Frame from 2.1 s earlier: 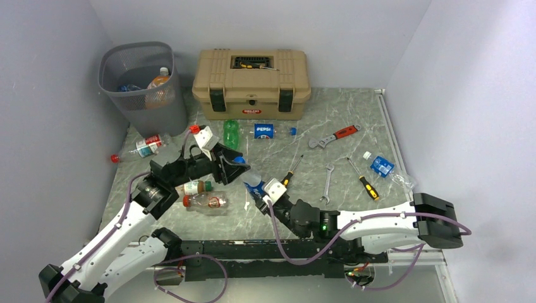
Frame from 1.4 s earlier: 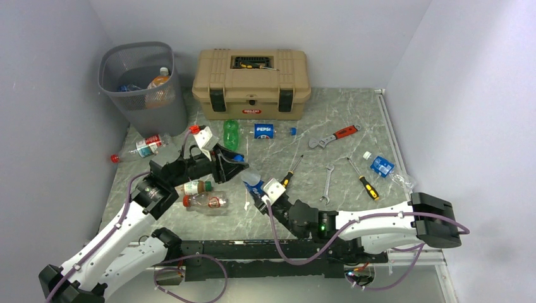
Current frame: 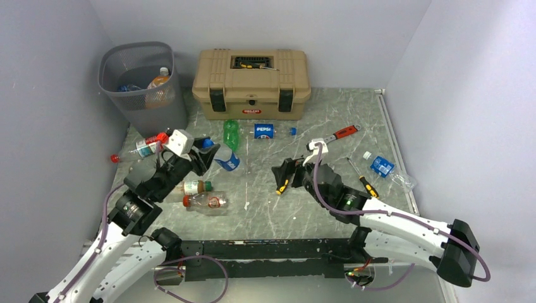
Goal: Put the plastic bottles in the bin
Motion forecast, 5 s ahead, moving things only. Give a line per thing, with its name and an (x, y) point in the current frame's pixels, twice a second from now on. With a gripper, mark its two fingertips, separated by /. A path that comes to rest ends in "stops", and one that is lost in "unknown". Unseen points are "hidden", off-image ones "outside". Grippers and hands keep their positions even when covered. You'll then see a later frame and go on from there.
clear bottle with blue cap and blue label: (226, 159) (203, 101) hidden hidden (137, 85) (137, 86) (137, 93) (137, 100) hidden hidden (137, 100)
robot's left gripper: (211, 138)/(219, 143) (193, 84)/(204, 89) (144, 14)/(158, 16) (100, 26)/(113, 24) (112, 59)/(122, 57) (113, 66)/(122, 63) (105, 76)/(114, 72) (124, 80)/(142, 74) (146, 48)/(178, 44) (203, 129)/(225, 134) (185, 138)/(210, 137)
robot's right gripper: (272, 167)/(295, 162) (268, 178)/(289, 172) (273, 182)/(292, 175) (273, 190)/(291, 181) (277, 192)/(295, 182) (278, 192)/(296, 183) (278, 194)/(296, 185) (278, 193)/(297, 184) (277, 184)/(297, 175) (267, 181)/(289, 174) (236, 162)/(254, 156)

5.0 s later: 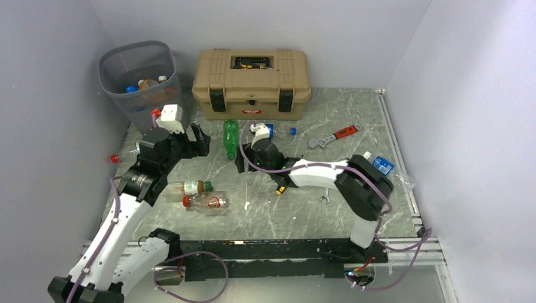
green plastic bottle: (231, 138) (230, 138) (233, 140) (242, 151) (254, 167) (260, 176) (260, 178) (260, 176) (265, 168) (269, 155) (270, 157)
robot's left gripper: (185, 138)/(210, 137) (179, 138)/(204, 136) (179, 138)/(204, 136) (174, 137)/(200, 134) (218, 136)/(235, 155) (243, 151)/(245, 181) (253, 158)/(250, 187) (251, 161)/(249, 179) (258, 159)/(261, 178) (277, 160)/(281, 177) (279, 167)/(281, 183)
robot's right gripper: (235, 162)/(254, 156) (223, 156)/(240, 153) (228, 154)/(234, 153) (245, 170)/(251, 167) (266, 196)/(271, 188) (280, 195)/(285, 186) (273, 194)/(277, 186) (272, 192)/(277, 183) (286, 180)/(304, 155) (268, 179)/(283, 156) (267, 168)/(279, 145)

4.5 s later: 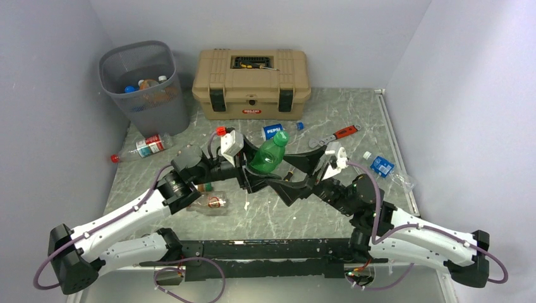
green plastic bottle: (269, 154) (270, 157) (271, 157) (287, 164) (281, 172) (275, 176) (275, 176) (222, 99) (149, 53) (162, 56) hidden
robot's left gripper: (278, 160)/(281, 177) (279, 167)/(281, 183) (279, 166)/(281, 183) (247, 155)/(256, 184) (271, 141)/(281, 168) (278, 155)/(283, 167) (282, 160)/(285, 167) (241, 101)/(249, 108) (122, 21)/(133, 19) (142, 35)/(150, 33) (152, 55)/(159, 53)
robot's right gripper: (267, 179)/(282, 156) (265, 166)/(277, 143) (256, 165)/(265, 151) (274, 169)/(284, 153) (264, 185)/(275, 170) (263, 185)/(273, 170) (263, 184)/(273, 169) (269, 187)/(285, 165) (284, 186)/(302, 173) (296, 182)/(314, 171) (292, 185)/(312, 174)

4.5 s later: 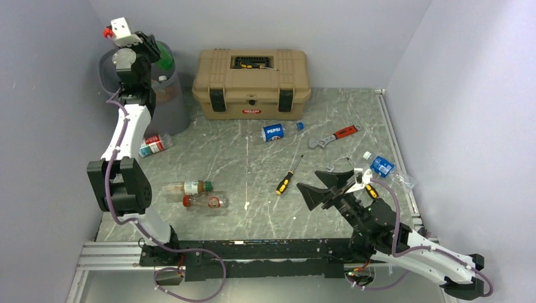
green plastic bottle: (163, 57) hidden hidden hidden hidden (170, 88) stops
robot's left gripper: (144, 38)/(152, 35) (155, 60)/(162, 58) (154, 75)/(167, 69) (131, 54)/(156, 43) (186, 82)/(216, 90) (210, 139)/(233, 151) (205, 141)/(229, 150) (201, 140)/(226, 148) (202, 141)/(228, 149) (205, 142)/(230, 151) (207, 143)/(231, 153)
robot's right gripper: (298, 183)/(315, 171) (292, 186)/(311, 174) (289, 187)/(309, 176) (288, 187)/(309, 176) (283, 179)/(306, 171) (295, 164)/(318, 164) (333, 151)/(353, 165) (345, 156)/(364, 172) (344, 127)/(367, 135) (364, 143)/(388, 147) (369, 158)/(393, 162)

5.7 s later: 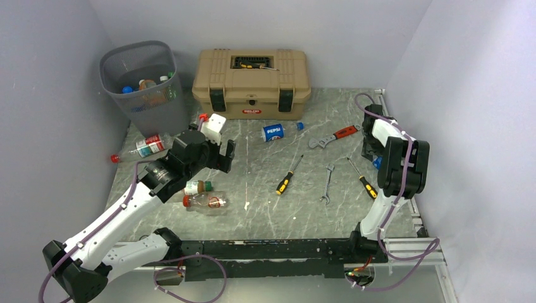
clear bottle with white cap and blue label: (389, 169) (385, 157) (376, 142) (334, 140) (317, 169) (313, 184) (308, 188) (309, 191) (310, 192) (306, 181) (302, 170)
robot's right gripper: (373, 161)/(390, 163) (371, 156)/(387, 159) (371, 128)/(387, 136) (328, 125)/(345, 132) (310, 159)/(323, 167) (303, 168)/(318, 173) (294, 182)/(317, 182) (300, 191)/(320, 189) (298, 197)/(319, 197) (300, 196)/(316, 197) (293, 179)/(304, 177)

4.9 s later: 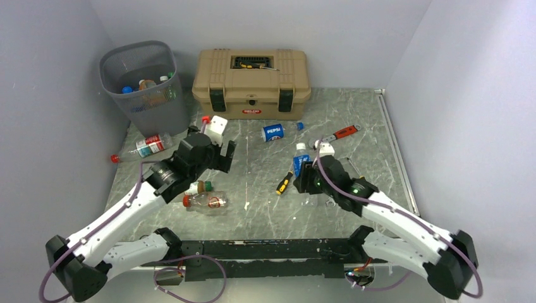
clear bottle with white cap and blue label: (303, 170) (290, 166) (278, 174) (274, 176) (274, 174) (259, 163) (228, 134) (195, 105) (148, 69) (143, 60) (147, 60)
robot's left gripper: (205, 144)/(230, 154) (226, 141)/(247, 157) (260, 139)/(271, 155) (270, 143)/(275, 155) (272, 149)/(276, 157) (271, 151)/(274, 156) (246, 138)/(252, 144) (190, 80)/(202, 84) (126, 37)/(138, 35) (109, 32)/(119, 27) (128, 44)/(136, 41)
robot's right gripper: (295, 182)/(307, 181) (280, 180)/(286, 172) (268, 190)/(271, 178) (264, 191)/(268, 179) (264, 189)/(268, 178) (259, 192)/(266, 176) (258, 181)/(273, 166) (275, 167)/(296, 159) (279, 173)/(301, 169) (283, 183)/(303, 177) (282, 187)/(302, 181)

